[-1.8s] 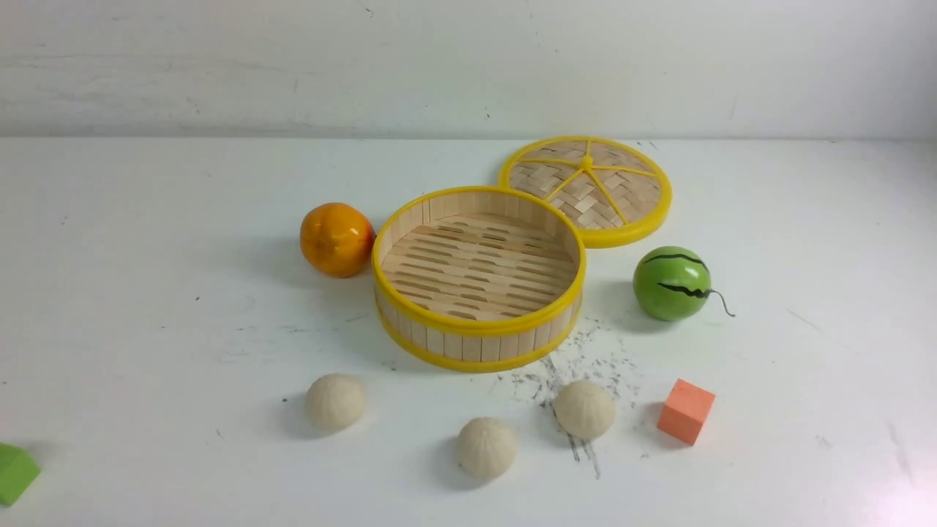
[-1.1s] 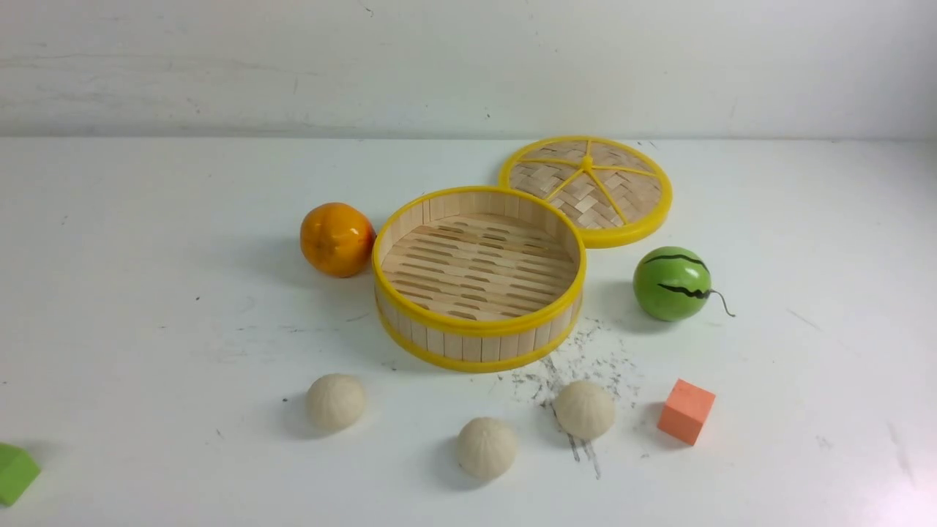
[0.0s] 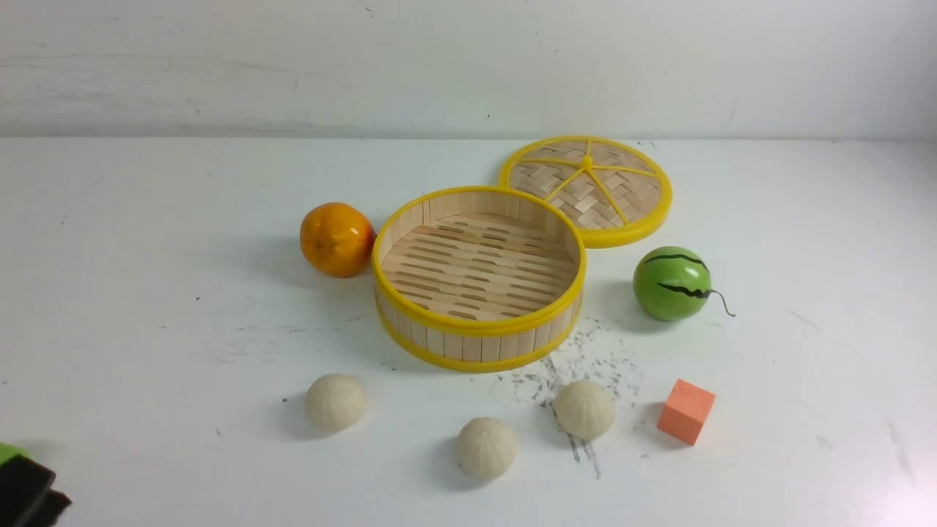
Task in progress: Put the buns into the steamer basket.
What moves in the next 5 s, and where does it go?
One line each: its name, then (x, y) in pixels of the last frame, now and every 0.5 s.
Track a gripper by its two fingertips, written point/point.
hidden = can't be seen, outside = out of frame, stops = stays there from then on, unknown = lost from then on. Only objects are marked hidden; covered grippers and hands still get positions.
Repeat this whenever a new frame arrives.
white bun: (335, 401) (335, 401) (335, 401) (335, 401) (398, 282) (435, 238) (435, 278) stops
robot's left gripper: (43, 503)/(39, 478) outside (201, 361)/(220, 365) (290, 373)/(356, 387) (345, 327)/(345, 327) (454, 217)/(454, 217) (414, 260)/(464, 272) (382, 142)/(446, 152) (252, 175)/(252, 175) (97, 401)/(97, 401) (97, 501)/(97, 502)

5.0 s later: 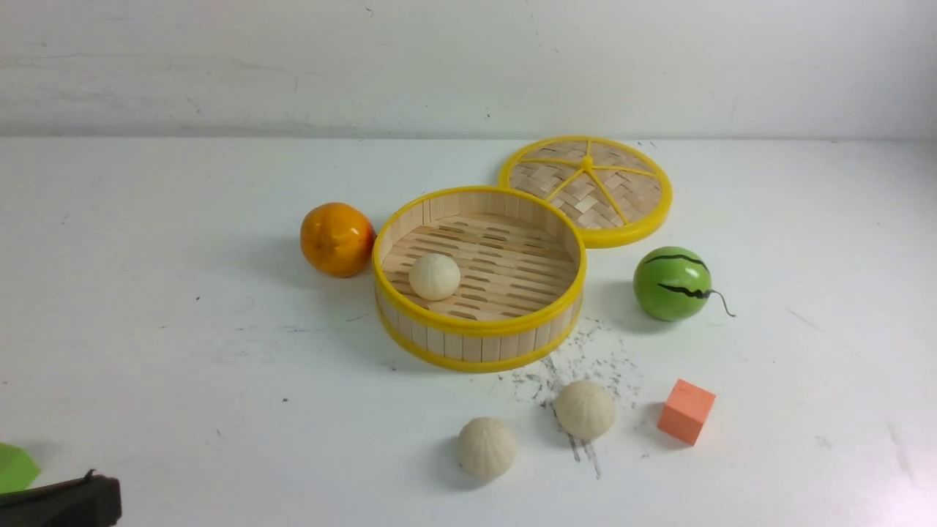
white bun: (486, 446) (486, 446) (486, 446) (486, 446) (487, 447) (490, 446) (509, 269) (507, 276) (505, 286) stops
robot's left gripper: (97, 501)/(97, 502) (136, 495)/(136, 495) (138, 496)/(138, 496) (140, 498)/(141, 498) (140, 500)/(140, 500) (139, 501)/(141, 501) (139, 500)/(141, 501) stops
robot's right gripper: outside outside (905, 388)/(905, 388) (658, 383)/(660, 380) (471, 431)/(507, 377) (480, 438)/(492, 423) (494, 238)/(497, 236) (494, 289)/(514, 280) (506, 217)/(565, 189) (574, 304)/(628, 275) (568, 395)/(619, 371)

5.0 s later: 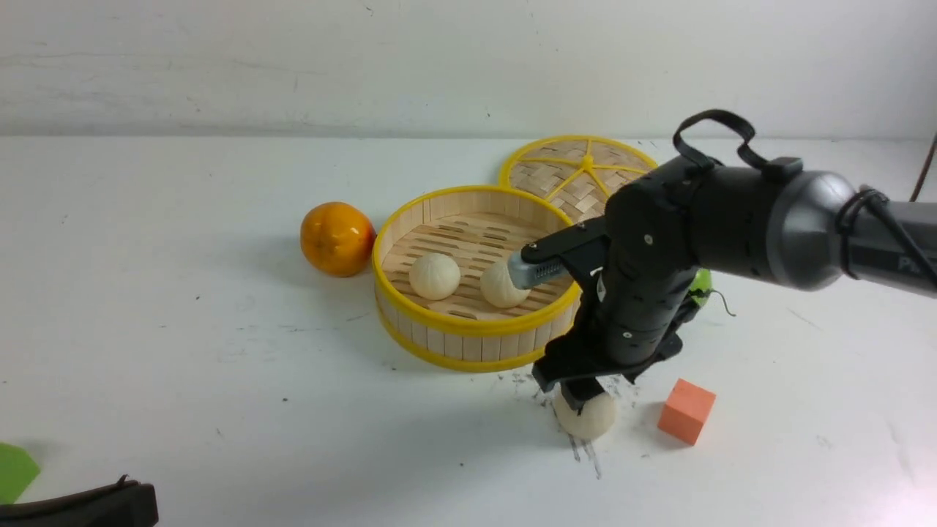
white bun: (584, 410) (578, 348) (557, 309) (536, 270) (520, 239) stops
robot's right gripper: (568, 395)/(619, 371) (578, 338)/(581, 337) (527, 192)/(531, 190) (506, 230)/(551, 220) (566, 80)/(586, 73) outside outside (934, 354)/(934, 354) outside outside outside

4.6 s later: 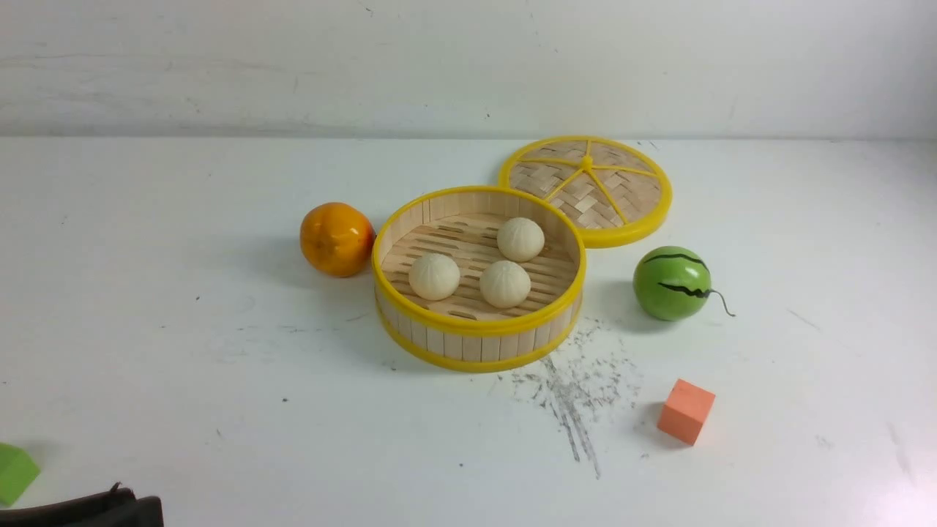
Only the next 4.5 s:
robot's left gripper: (130, 512)/(154, 519) (130, 512)/(154, 519) (130, 511)/(155, 520) (94, 436)/(96, 436) outside outside stops

